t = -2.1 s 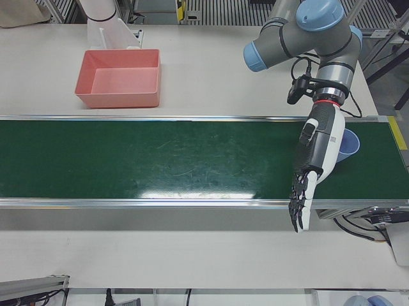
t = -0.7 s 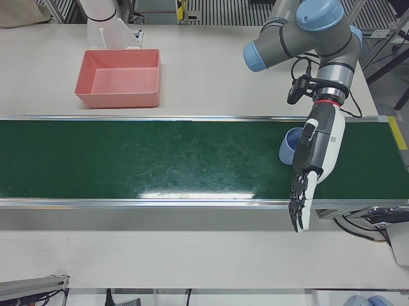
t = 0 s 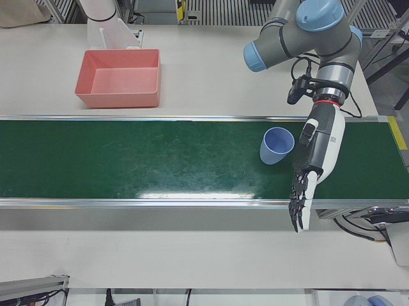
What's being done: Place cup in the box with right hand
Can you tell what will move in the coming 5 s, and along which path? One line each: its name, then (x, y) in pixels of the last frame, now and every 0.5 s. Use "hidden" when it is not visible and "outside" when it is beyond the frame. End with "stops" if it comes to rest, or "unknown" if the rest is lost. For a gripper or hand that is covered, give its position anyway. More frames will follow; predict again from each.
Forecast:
blue plastic cup: (277, 145) (262, 145) (247, 145) (233, 145) (217, 145) (202, 145) (188, 145) (174, 144) (160, 144) (145, 144) (130, 144)

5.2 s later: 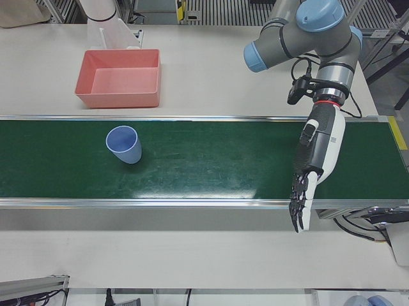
blue plastic cup: (124, 144) (109, 144) (95, 144) (81, 144) (67, 144) (52, 143) (37, 143) (24, 143) (15, 145) (8, 148) (1, 150)

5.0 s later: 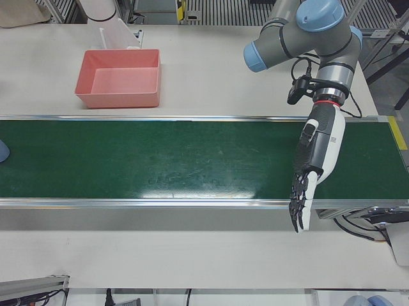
blue plastic cup: (1, 150) hidden hidden hidden hidden hidden hidden hidden hidden (0, 83) (21, 70)

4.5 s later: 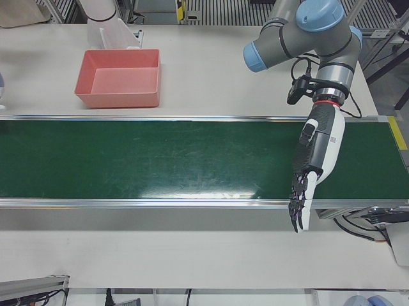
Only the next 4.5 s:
blue plastic cup: (0, 83) (22, 69) (43, 56) (65, 43) (87, 59) (109, 78) (118, 75) (126, 72) (132, 70) (132, 70)

